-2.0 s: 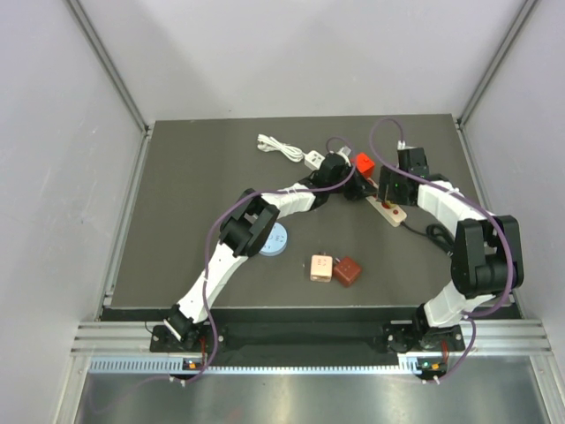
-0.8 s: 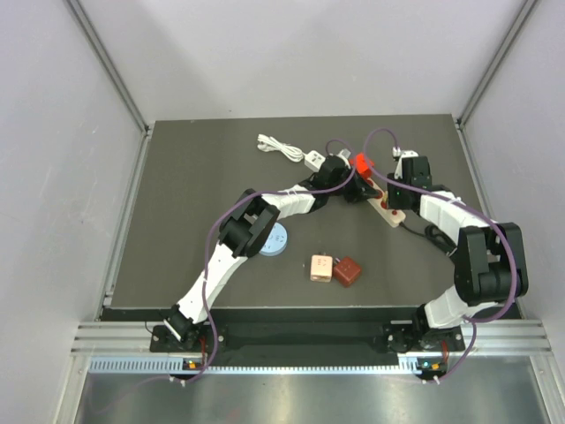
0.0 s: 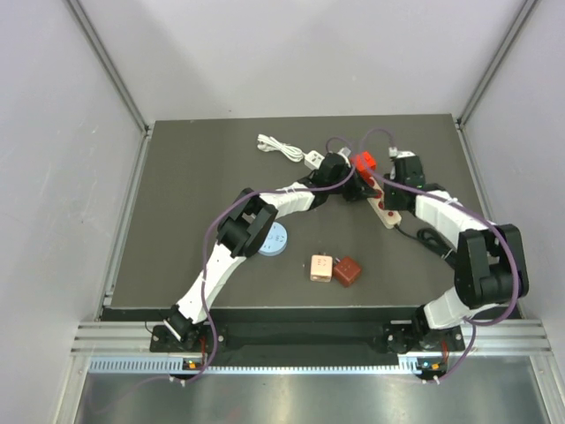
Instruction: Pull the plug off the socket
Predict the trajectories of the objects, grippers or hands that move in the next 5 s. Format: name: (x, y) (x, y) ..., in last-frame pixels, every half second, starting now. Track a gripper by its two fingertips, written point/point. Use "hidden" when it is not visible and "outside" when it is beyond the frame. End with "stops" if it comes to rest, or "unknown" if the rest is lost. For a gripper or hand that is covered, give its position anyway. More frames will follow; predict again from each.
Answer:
beige power strip with red sockets: (377, 196) (376, 198) (373, 198) (370, 198) (370, 199) (370, 199) (370, 199) (371, 201) (376, 203) (377, 208) (381, 203)
red cube adapter: (365, 163) (367, 165) (365, 164) (362, 165) (361, 164) (362, 164) (362, 164) (363, 166) (371, 169) (372, 172) (379, 171)
robot's left gripper: (377, 195)/(377, 195) (379, 195)/(379, 195) (382, 197)/(382, 197) (379, 199)/(379, 199) (379, 199)/(379, 199) (379, 199)/(379, 199) (379, 199)/(379, 199) (379, 200)/(379, 200) (385, 205)/(385, 205) stops
robot's right gripper: (389, 204)/(395, 203) (386, 207)/(392, 207) (384, 205)/(390, 205) (387, 167)/(387, 167) (377, 193)/(392, 193) (377, 200)/(390, 199) (380, 204)/(387, 203) (381, 206)/(388, 205) (387, 210)/(394, 212) (384, 212)/(391, 211) (389, 208)/(396, 209)

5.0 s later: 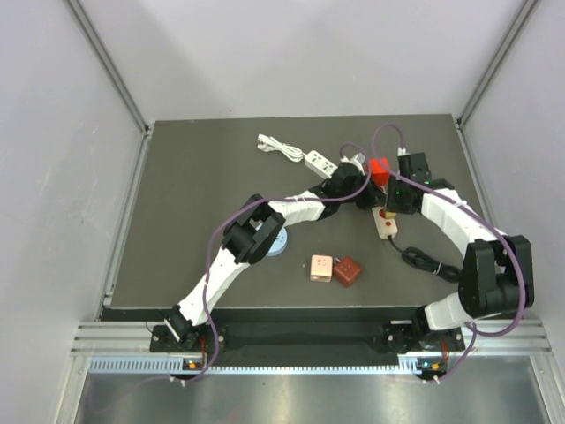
beige power strip with red sockets: (381, 203) (380, 202) (386, 193) (389, 201) (389, 196) (388, 191) (388, 192) (389, 193) (388, 200) (382, 197) (378, 196)
red cube adapter: (379, 170) (378, 169) (386, 163) (389, 169) (390, 167) (389, 163) (389, 163) (393, 161) (392, 167) (385, 165) (379, 163)
small yellow plug: (389, 210) (388, 208) (394, 199) (396, 208) (396, 203) (396, 198) (395, 199) hidden hidden hidden hidden
robot's left gripper: (389, 204)/(389, 204) (390, 201)/(390, 201) (388, 196)/(388, 196) (386, 206)/(388, 205) (366, 229)/(376, 223) (379, 227)/(385, 217) (383, 221)/(388, 209) (391, 222)/(394, 217) (388, 229)/(392, 225) (383, 229)/(387, 225) (373, 221)/(384, 212)
robot's right gripper: (389, 208)/(396, 209) (386, 206)/(393, 205) (392, 196)/(399, 196) (394, 207)/(401, 207) (398, 195)/(405, 196) (395, 194)/(401, 195) (394, 196)/(400, 197) (393, 196)/(399, 197) (395, 204)/(401, 204) (402, 182)/(408, 184) (383, 228)/(390, 229)

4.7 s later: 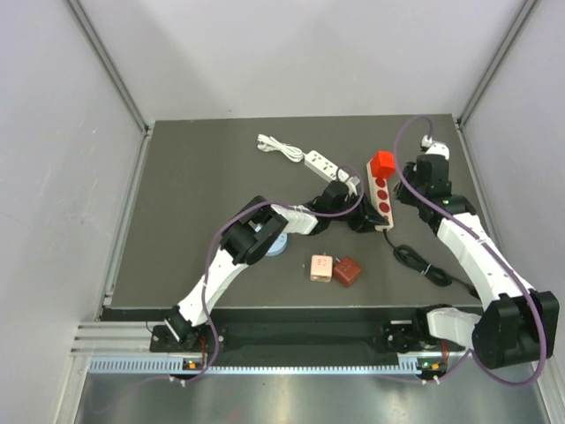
robot's left gripper: (382, 226)/(387, 223) (366, 220)/(378, 211) (340, 233)/(354, 226) (327, 229)/(341, 222) (339, 220)/(351, 213) (351, 214)/(361, 206) (362, 214)/(374, 207) (368, 212)/(380, 205) (376, 214)/(381, 210) stops
robot's right gripper: (398, 189)/(404, 191) (380, 246)/(387, 247) (373, 276)/(383, 276) (362, 256)/(388, 258) (382, 202)/(407, 206) (368, 198)/(389, 199) (374, 196)/(385, 197) (376, 195)/(387, 197) (376, 198)/(388, 201) (379, 154)/(401, 159) (379, 165)/(396, 169)

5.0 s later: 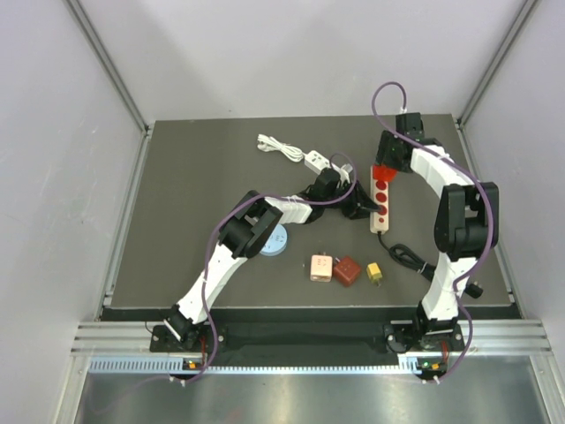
red cube adapter: (384, 170) (385, 170) (393, 170) (391, 172) (398, 174) (398, 157) (410, 163) (397, 194) (338, 223) (292, 267) (290, 268)
robot's left gripper: (375, 214)/(380, 210) (375, 214)/(380, 209) (372, 214)/(377, 209) (373, 214)/(378, 210) (375, 216)/(379, 211) (375, 214)/(379, 209) (375, 203)/(383, 195) (348, 206)/(363, 198) (292, 192)/(306, 186) (250, 194)/(265, 188) (247, 204)/(262, 198)
robot's right gripper: (379, 165)/(396, 169) (378, 168)/(393, 172) (387, 169)/(400, 177) (384, 169)/(401, 173) (393, 171)/(407, 179) (392, 157)/(409, 161) (408, 154)/(426, 159) (393, 193)/(411, 197) (340, 225)/(356, 225) (285, 270)/(301, 267) (281, 268)/(298, 266)

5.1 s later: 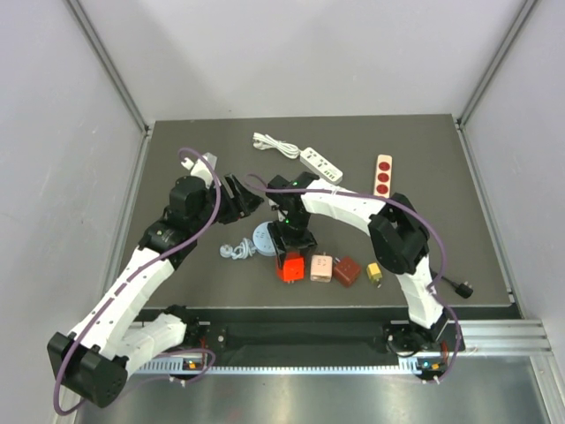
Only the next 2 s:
robot's left gripper: (247, 205)/(262, 199) (247, 205)/(262, 200) (248, 204)/(264, 199) (251, 232)/(266, 228) (251, 252)/(261, 250)
robot's right gripper: (283, 268)/(300, 265) (277, 264)/(305, 258) (289, 218)/(319, 212) (343, 231)/(373, 232) (354, 244)/(376, 249)

